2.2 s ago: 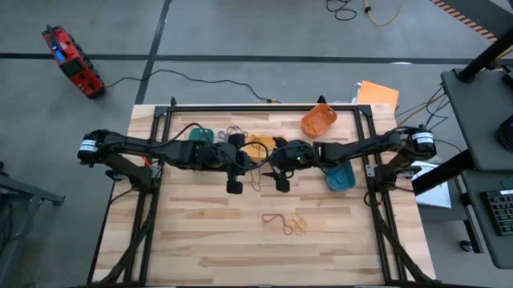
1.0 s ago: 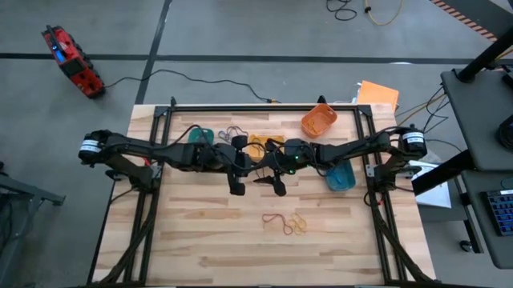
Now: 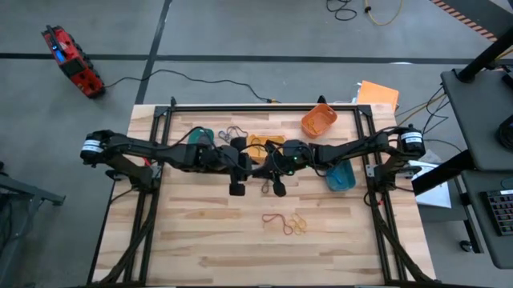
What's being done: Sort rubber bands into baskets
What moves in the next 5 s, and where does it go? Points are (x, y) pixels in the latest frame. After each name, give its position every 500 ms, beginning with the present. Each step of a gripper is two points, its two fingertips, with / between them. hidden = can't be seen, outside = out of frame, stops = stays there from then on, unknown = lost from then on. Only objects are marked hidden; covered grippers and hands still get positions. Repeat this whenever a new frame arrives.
black rubber band: (265, 185) (265, 186) (265, 186) (264, 185) (262, 179) (261, 165) (259, 151) stops
robot's left gripper: (258, 165)/(258, 170) (247, 162)/(247, 169) (248, 170)/(248, 177) (244, 170)/(245, 178) (243, 169)/(244, 177) (243, 169)/(244, 177) (240, 161)/(242, 169) (238, 159)/(240, 167) (237, 160)/(239, 168) (238, 160)/(239, 168) (240, 171)/(241, 178)
robot's right gripper: (253, 176)/(253, 176) (264, 183)/(264, 183) (267, 191)/(265, 183) (266, 191)/(264, 185) (264, 186)/(264, 186) (259, 165)/(259, 165) (263, 143)/(263, 143) (261, 144)/(263, 140) (267, 159)/(267, 153) (288, 188)/(288, 184) (300, 200)/(300, 196)

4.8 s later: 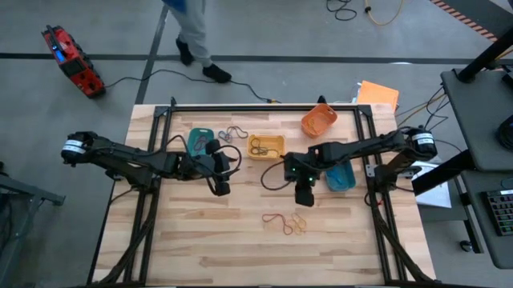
red rubber band: (277, 223) (277, 223) (277, 223) (277, 223) (277, 223) (277, 223) (278, 223) (276, 220) (255, 198) (224, 174) hidden
robot's left gripper: (238, 161)/(239, 168) (249, 184)/(249, 192) (262, 199)/(261, 207) (276, 208)/(275, 215) (280, 213)/(278, 221) (279, 211)/(278, 221) (279, 215)/(279, 217) (277, 216)/(277, 216) (262, 196)/(262, 196) (216, 146)/(216, 146) (205, 140)/(205, 140)
robot's right gripper: (295, 196)/(295, 192) (307, 204)/(307, 201) (305, 193)/(305, 189) (308, 197)/(308, 193) (312, 200)/(311, 196) (311, 197)/(311, 193) (311, 198)/(311, 194) (310, 196)/(310, 193) (306, 194)/(305, 190) (302, 191)/(302, 187) (302, 189)/(302, 185)

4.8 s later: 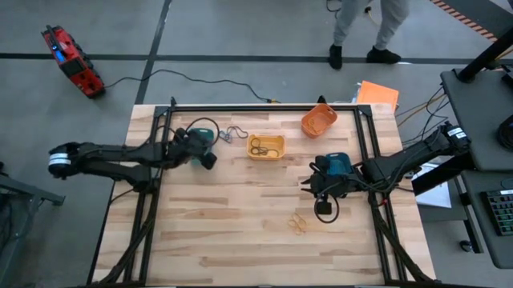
robot's left gripper: (209, 142)/(209, 142) (198, 138)/(198, 138) (197, 138)/(200, 140) (213, 139)/(217, 143) (227, 134)/(229, 139) (230, 139)/(232, 144) (228, 139)/(230, 144) (228, 138)/(230, 143) (231, 137)/(232, 142) (232, 141)/(232, 142) (234, 135)/(234, 135)
robot's right gripper: (302, 189)/(302, 185) (301, 189)/(301, 185) (301, 188)/(301, 184) (298, 176)/(299, 172) (298, 159)/(299, 155) (299, 148)/(301, 145) stops

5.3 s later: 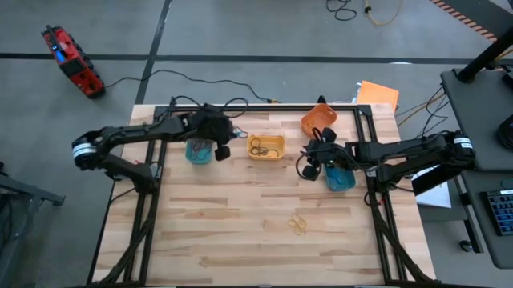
blue rubber band: (237, 134) (249, 151) (261, 158) (265, 163) (266, 163) (277, 169) hidden hidden hidden (337, 172) (337, 172)
robot's left gripper: (237, 137)/(237, 137) (246, 154)/(246, 154) (259, 162)/(259, 162) (264, 165)/(264, 165) (265, 165)/(265, 165) (261, 155)/(261, 163) (258, 153)/(257, 165) (257, 154)/(257, 166) (257, 154)/(257, 166) (243, 156)/(244, 167) (233, 143)/(236, 153)
robot's right gripper: (301, 152)/(303, 148) (286, 157)/(287, 153) (278, 166)/(278, 160) (265, 171)/(266, 159) (262, 165)/(263, 162) (273, 166)/(273, 166) (317, 163)/(317, 163) (336, 162)/(337, 161) (329, 163)/(334, 158) (286, 157)/(288, 149) (286, 159)/(287, 151)

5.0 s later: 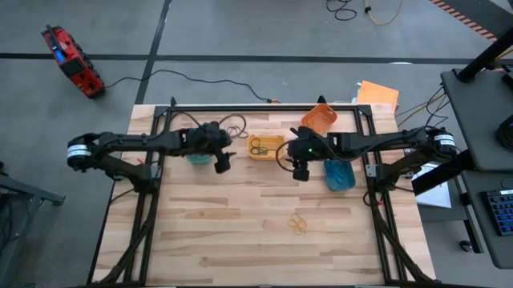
robot's left gripper: (233, 143)/(236, 153) (231, 131)/(234, 140) (229, 134)/(231, 142) (227, 130)/(229, 137) (227, 129)/(230, 136) (228, 133)/(229, 134) (228, 127)/(229, 128) (227, 129)/(231, 135) (229, 133)/(230, 134) (228, 122)/(228, 122) (232, 120)/(232, 120)
robot's right gripper: (286, 159)/(287, 151) (284, 145)/(286, 137) (289, 153)/(291, 145) (287, 150)/(289, 143) (287, 149)/(288, 142) (286, 148)/(288, 141) (286, 148)/(288, 141) (286, 148)/(288, 141) (286, 148)/(288, 141) (286, 149)/(288, 142) (279, 143)/(281, 136)

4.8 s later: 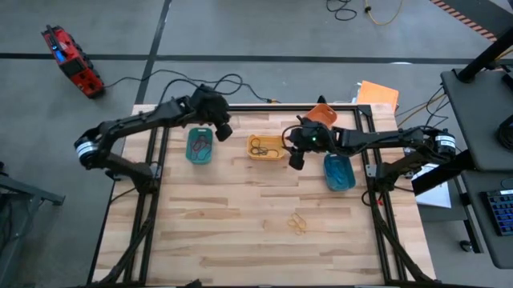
black rubber band: hidden (244, 138) (244, 143) (244, 145) (244, 145) (244, 145) (243, 143) (239, 146) stops
robot's left gripper: (230, 117)/(230, 117) (240, 128)/(240, 128) (238, 140)/(238, 141) (236, 142)/(238, 151) (237, 146)/(238, 154) (237, 152)/(238, 155) (237, 149)/(237, 149) (238, 137)/(238, 137) (237, 136)/(237, 137) (236, 146)/(236, 154) (237, 152)/(237, 159)
robot's right gripper: (283, 147)/(285, 140) (268, 145)/(269, 136) (271, 157)/(273, 145) (275, 162)/(277, 150) stops

